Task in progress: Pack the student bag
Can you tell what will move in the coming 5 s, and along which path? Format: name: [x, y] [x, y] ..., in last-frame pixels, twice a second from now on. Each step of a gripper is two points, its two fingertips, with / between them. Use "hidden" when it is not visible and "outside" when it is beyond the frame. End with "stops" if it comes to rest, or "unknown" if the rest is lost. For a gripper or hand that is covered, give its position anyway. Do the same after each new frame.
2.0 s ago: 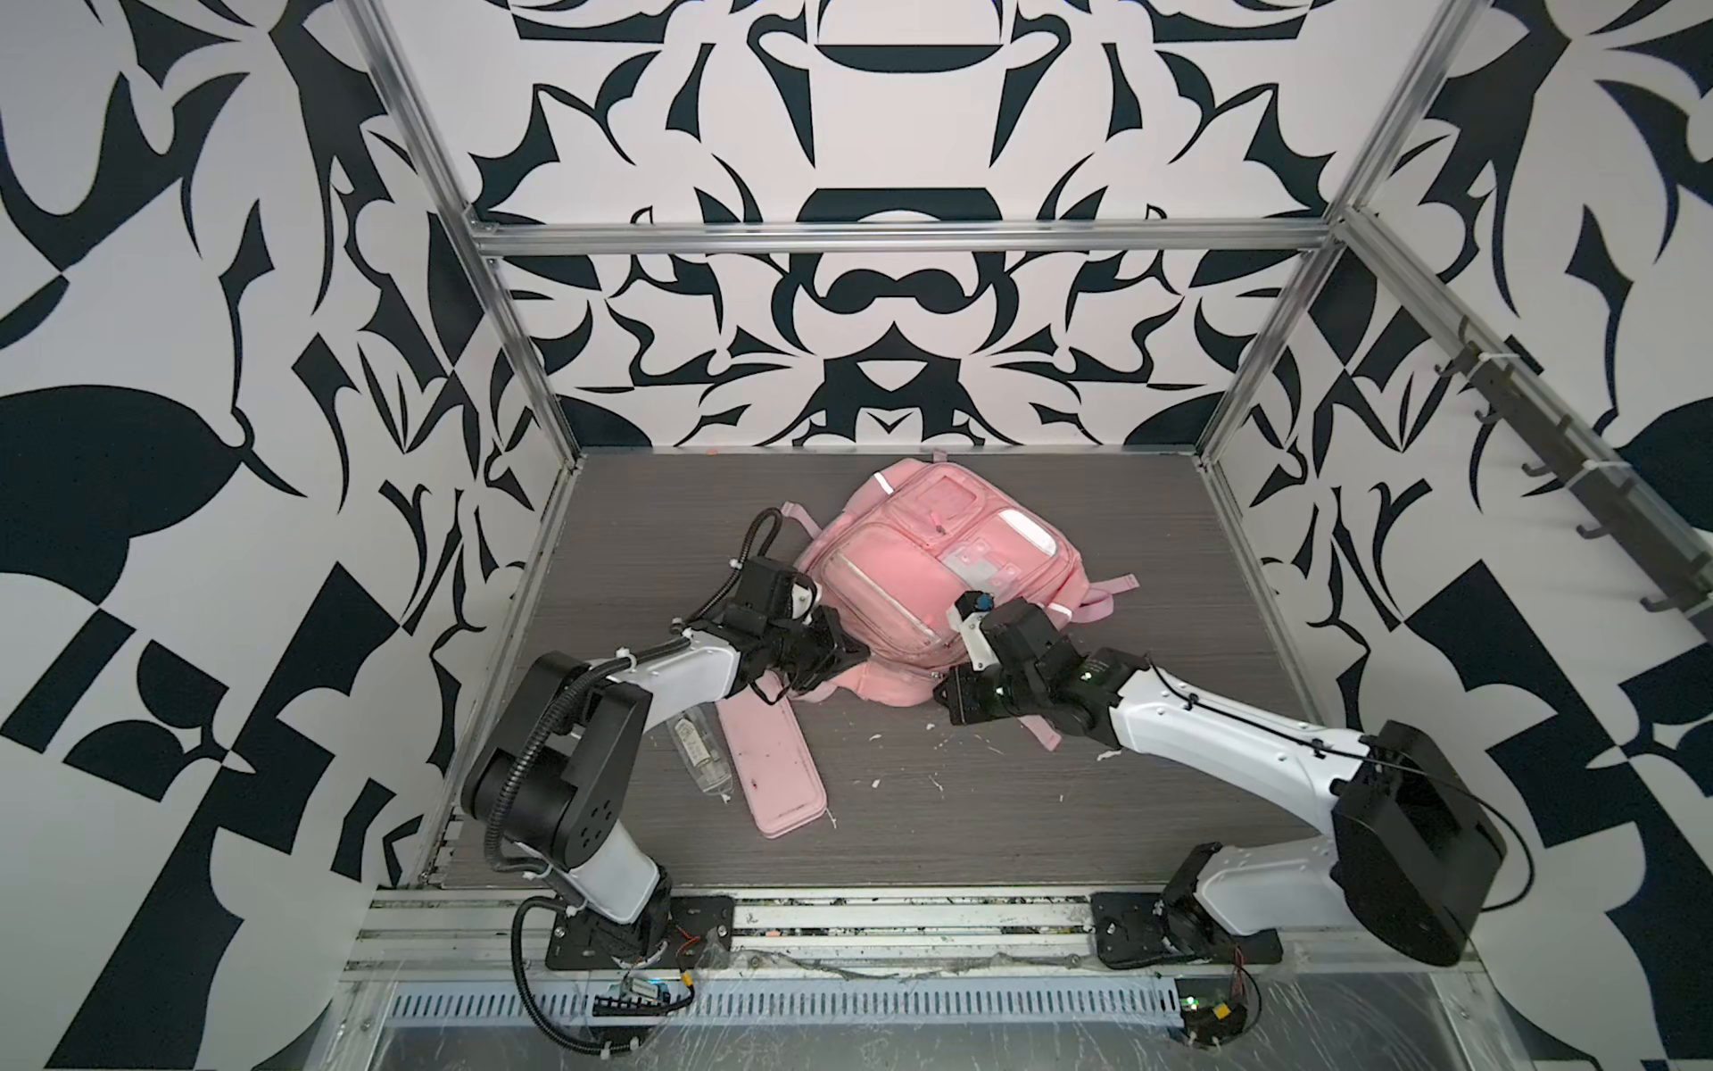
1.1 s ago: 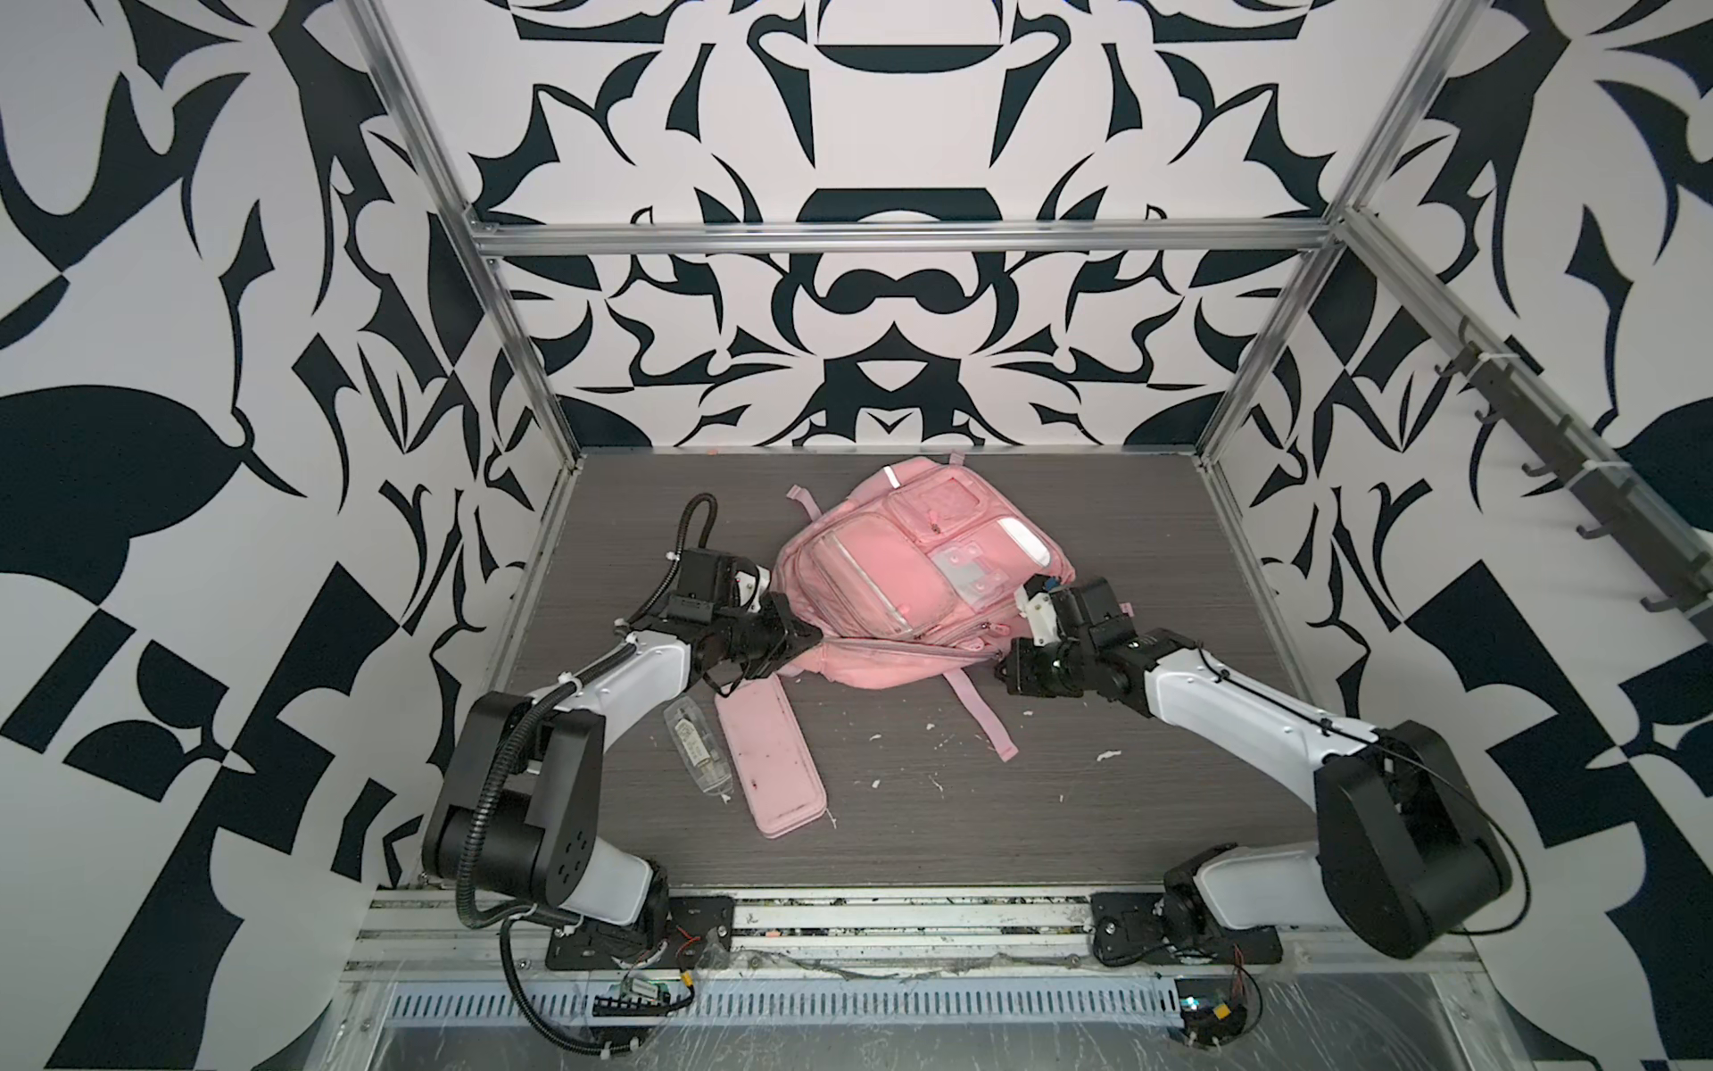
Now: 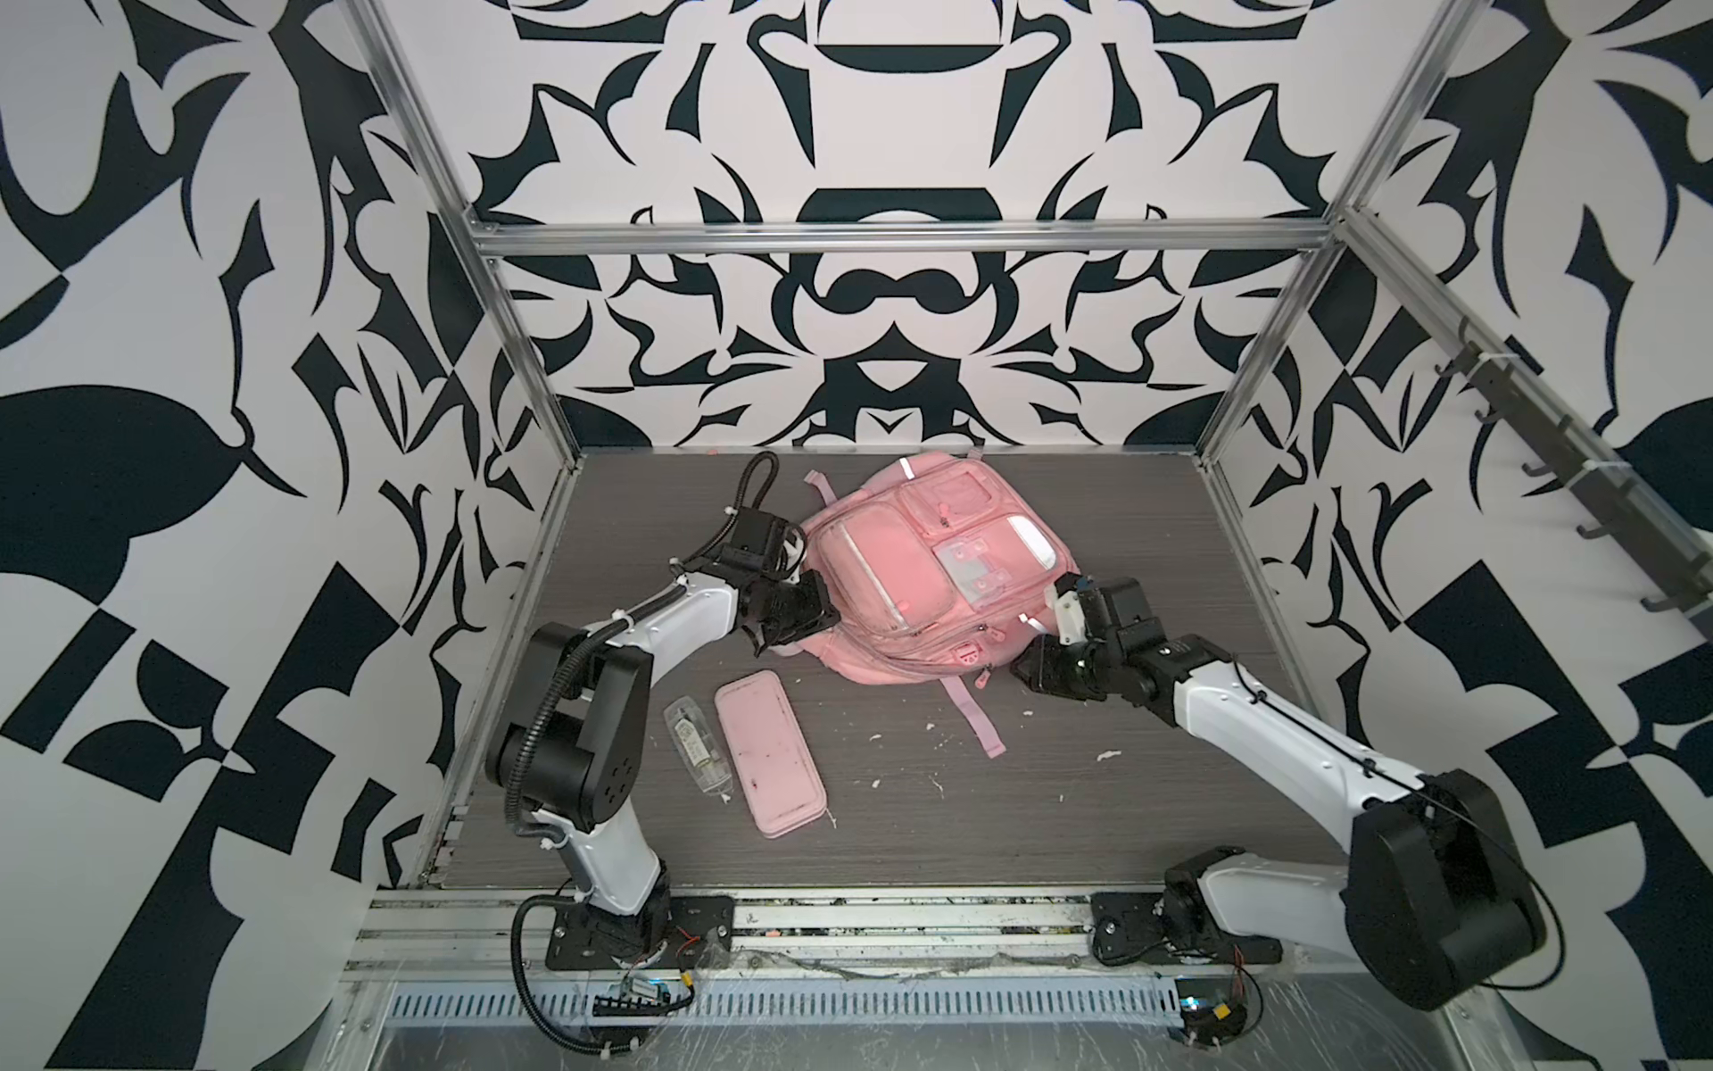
robot's left gripper: [835, 620]/[840, 617] [848, 636]/[856, 634] [834, 653]/[847, 650] stops
robot's right gripper: [1012, 667]/[1030, 671] [1003, 656]/[1030, 661] [995, 619]/[1029, 626] [991, 616]/[1024, 624] [993, 624]/[1019, 632] [1000, 634]/[1020, 640] [998, 637]/[1017, 642] [989, 638]/[1009, 639] [1003, 637]/[1014, 636] [997, 644]/[1016, 644] [995, 625]/[1016, 623]

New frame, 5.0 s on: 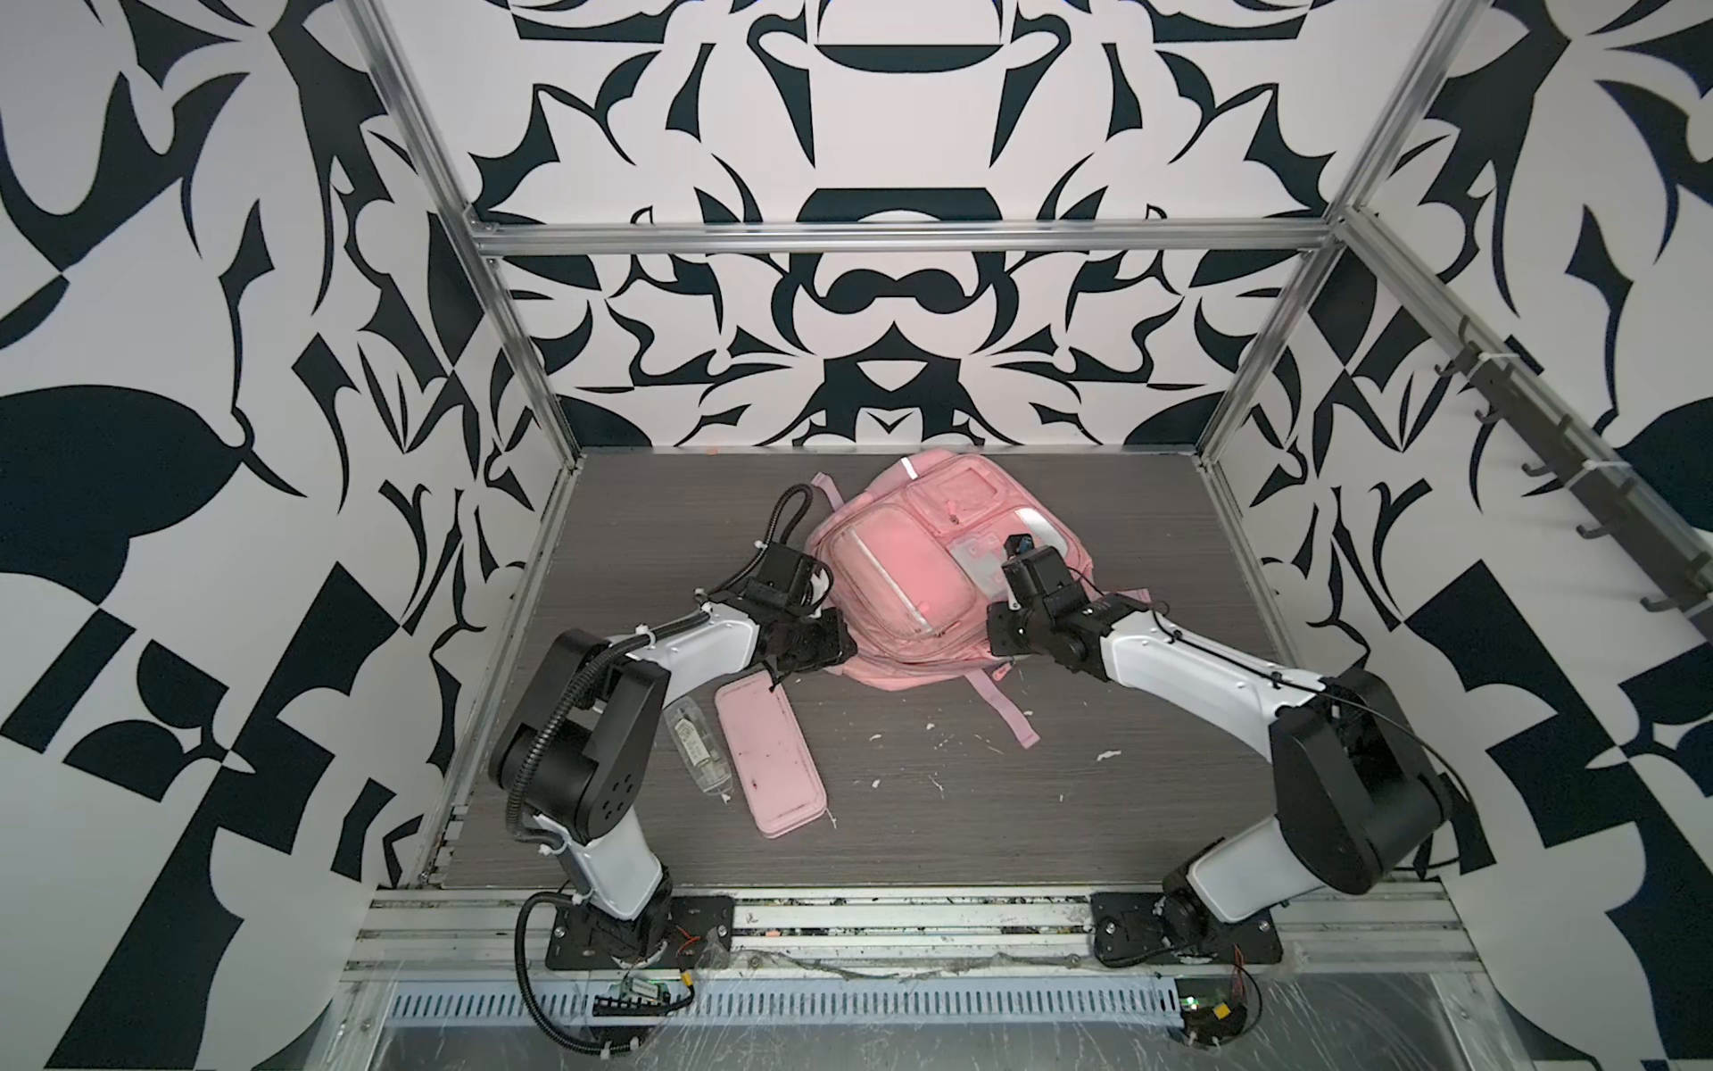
robot's right gripper: [995, 624]/[1016, 622] [994, 636]/[1009, 631] [995, 634]/[1007, 630] [997, 633]/[1009, 629] [998, 636]/[1007, 633] [1002, 636]/[1005, 635] [1002, 641]/[1005, 641] [999, 642]/[1006, 641] [997, 642]/[1006, 641] [1010, 643]/[1013, 643] [991, 655]/[993, 655]

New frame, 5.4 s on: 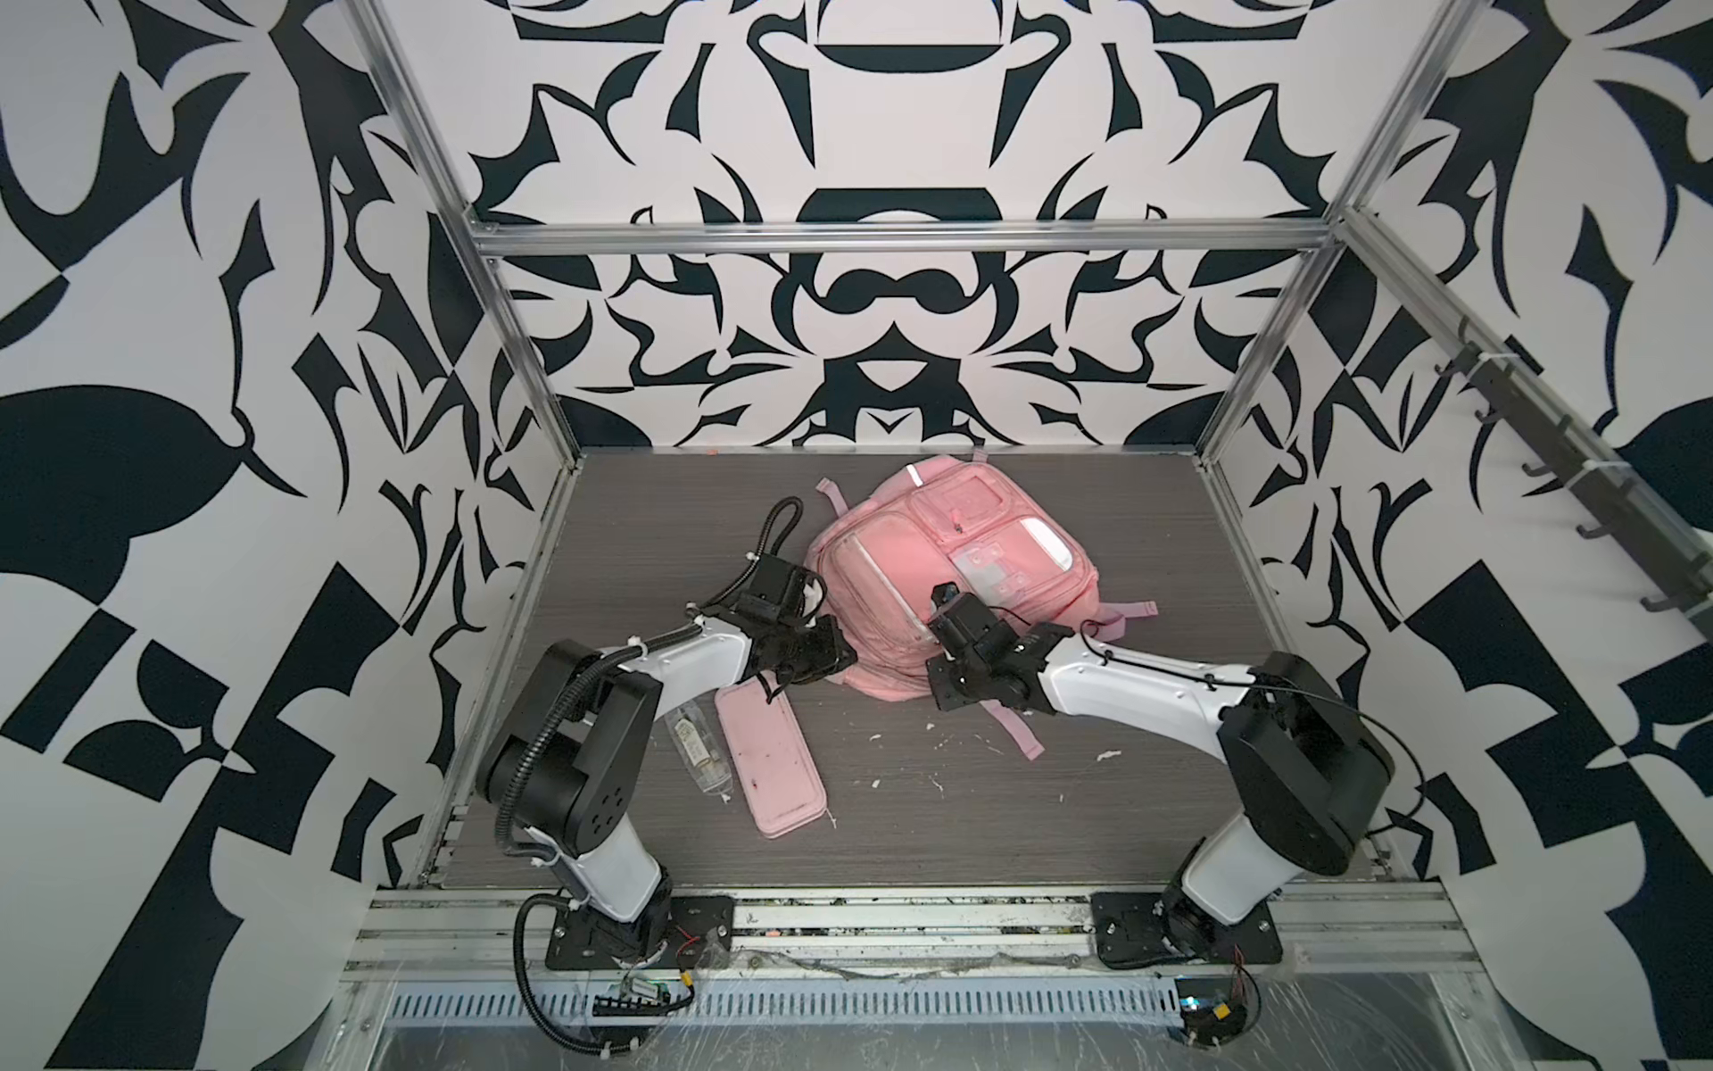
pink backpack: [950, 573] [947, 574] [945, 576] [949, 576] [963, 580] [977, 586] [998, 592] [1006, 594] [1005, 597] [1004, 599] [988, 592]
robot's left gripper: [846, 663]/[857, 659] [845, 661]/[856, 657] [848, 661]/[859, 656] [860, 668]/[871, 664] [854, 665]/[873, 659] [839, 651]/[861, 644] [850, 606]/[874, 597] [873, 599]/[896, 591] [888, 598]/[890, 597] [889, 599]/[890, 599] [860, 606]/[861, 605]
robot's right gripper: [943, 677]/[946, 677] [907, 683]/[909, 682] [893, 682]/[896, 682] [870, 665]/[873, 665] [909, 664]/[912, 664] [968, 681]/[971, 680] [1033, 685]/[1035, 686] [1050, 687]/[1053, 688] [1043, 691]/[1046, 692] [992, 698]/[994, 698] [944, 679]/[946, 679]

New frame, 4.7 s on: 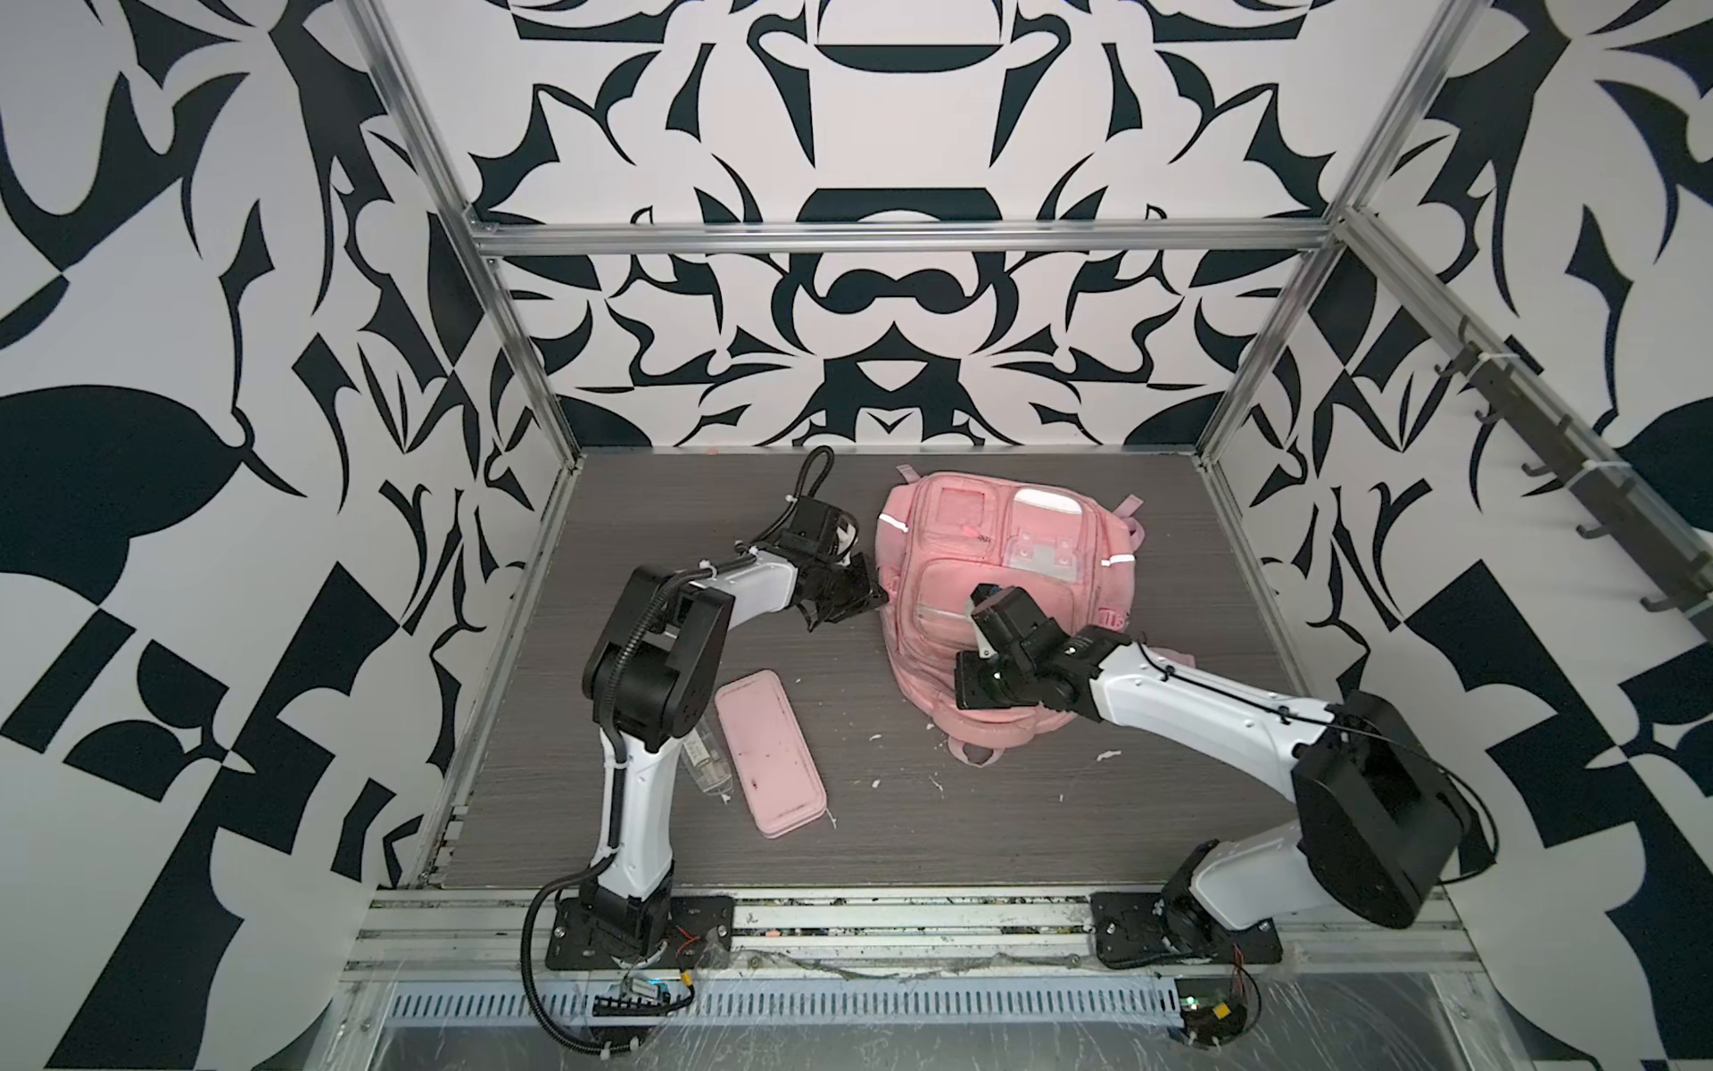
pink backpack: [1004, 600] [977, 587] [950, 575] [939, 570] [937, 570] [957, 568] [972, 568] [971, 571] [963, 572] stops
robot's left gripper: [886, 599]/[887, 599] [843, 619]/[844, 618] [879, 645]/[883, 642] [881, 644]/[886, 640] [880, 646]/[887, 640] [867, 643]/[893, 630] [843, 616]/[866, 602] [856, 618]/[865, 613] stops
robot's right gripper: [959, 685]/[961, 685] [944, 669]/[946, 669] [981, 651]/[984, 651] [944, 675]/[946, 675] [921, 672]/[924, 672] [986, 660]/[989, 661] [1034, 663]/[1036, 663] [1027, 670]/[1029, 670] [981, 676]/[983, 676] [963, 673]/[966, 673] [922, 662]/[924, 662]

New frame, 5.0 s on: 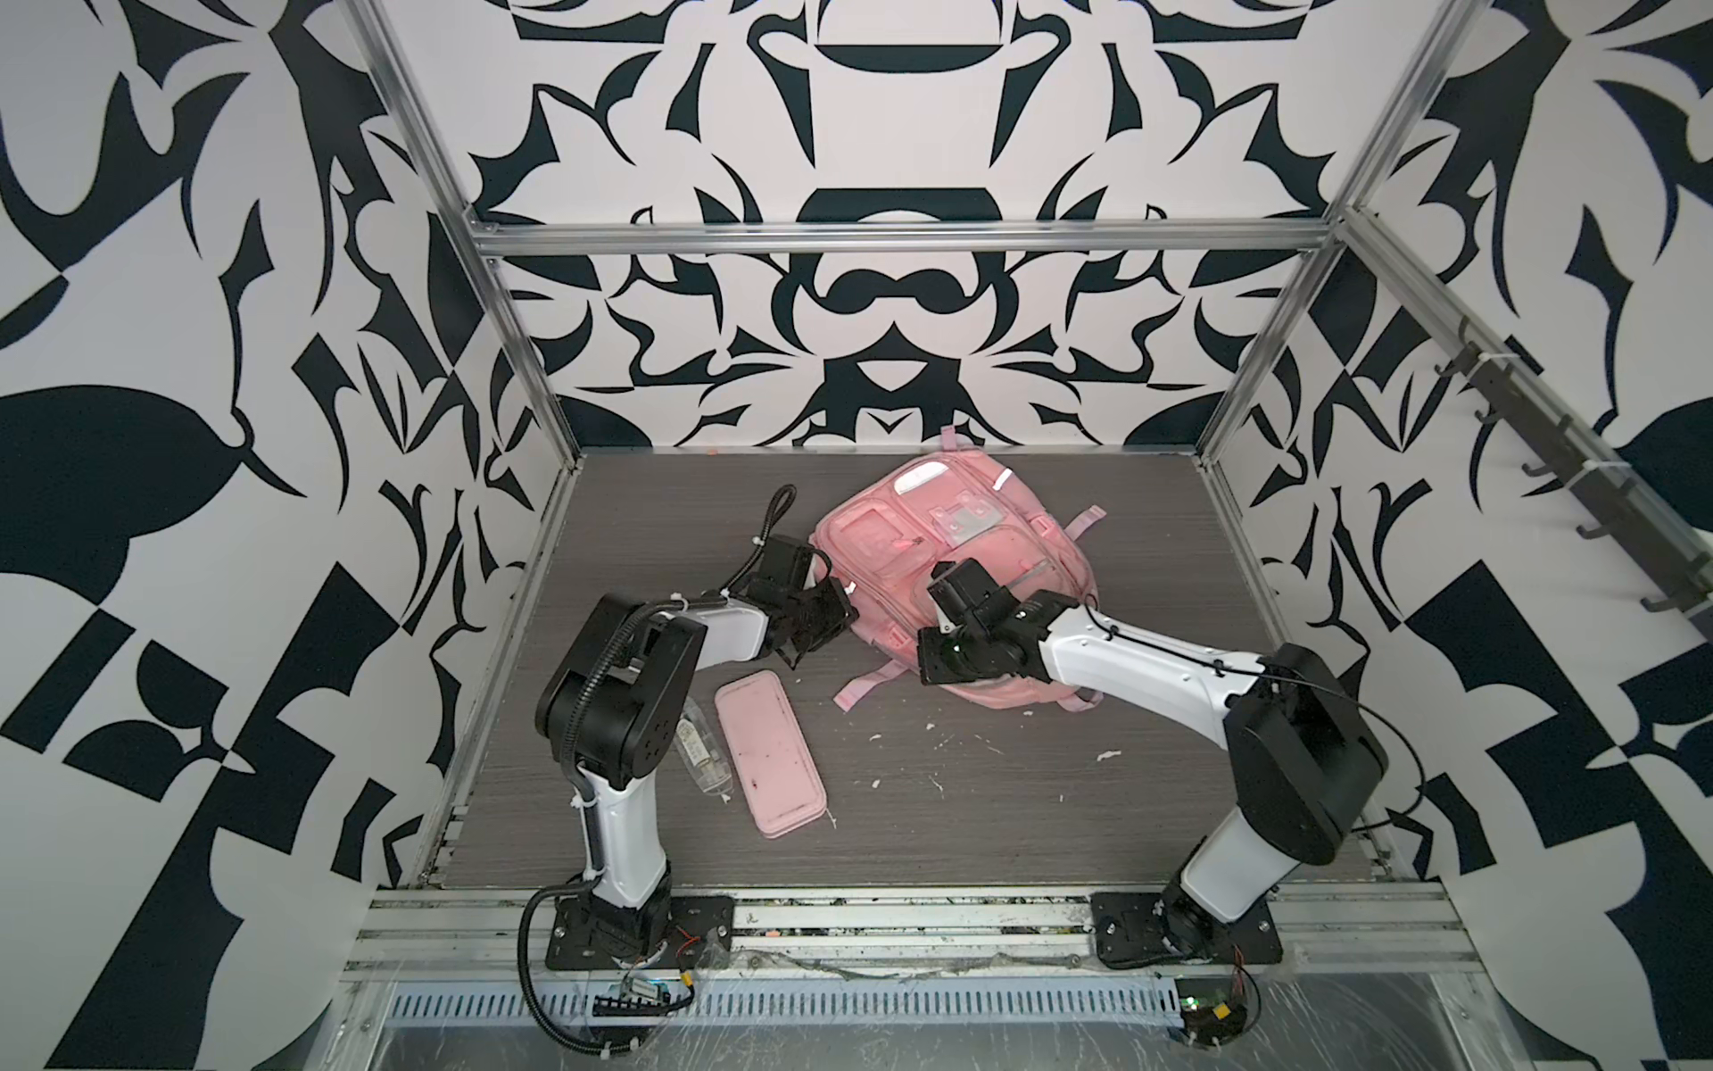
pink backpack: [956, 576] [956, 578] [942, 578] [921, 576] stops
robot's left gripper: [857, 616]/[858, 615] [857, 626]/[859, 626] [838, 627]/[840, 626] [822, 640]/[823, 639] [814, 642]/[815, 641] [815, 648]/[818, 646] [807, 654]/[822, 643] [780, 646]/[817, 626] [738, 709]/[781, 687] [726, 746]/[770, 721] [729, 753]/[773, 729]
robot's right gripper: [924, 664]/[927, 664] [886, 627]/[889, 627] [870, 623]/[872, 623] [863, 623]/[865, 623] [859, 622]/[861, 622] [843, 628]/[858, 627] [866, 637]/[884, 635] [874, 655]/[901, 652] [818, 724]/[844, 716] [797, 743]/[822, 735] [792, 742]/[818, 735]

